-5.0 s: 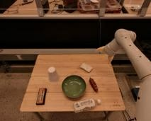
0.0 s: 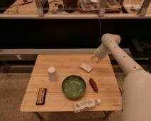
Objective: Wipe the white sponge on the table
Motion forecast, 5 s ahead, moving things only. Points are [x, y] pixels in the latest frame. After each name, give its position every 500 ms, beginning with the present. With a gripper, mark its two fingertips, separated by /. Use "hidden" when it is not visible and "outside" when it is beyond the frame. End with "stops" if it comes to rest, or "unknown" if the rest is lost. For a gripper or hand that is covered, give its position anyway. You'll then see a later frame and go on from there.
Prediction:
robot's right gripper: [97, 64]/[90, 59] [97, 65]/[91, 60] [97, 65]/[90, 61] [96, 66]/[90, 62] [97, 67]/[91, 62] [95, 67]/[89, 63] [95, 67]/[89, 63] [94, 68]/[88, 64] [96, 70]/[85, 62] [93, 71]/[83, 62] [92, 71]/[83, 61]

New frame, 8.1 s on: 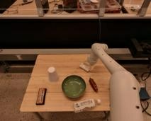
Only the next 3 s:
white sponge: [85, 67] [85, 67] [85, 67] [87, 68] [94, 70] [100, 69] [101, 65]
robot's right gripper: [89, 70]/[84, 64] [89, 69]/[84, 64] [88, 69]/[84, 64] [88, 68]/[88, 67] [95, 70]/[95, 69] [102, 70]/[101, 69] [103, 65]/[102, 64]

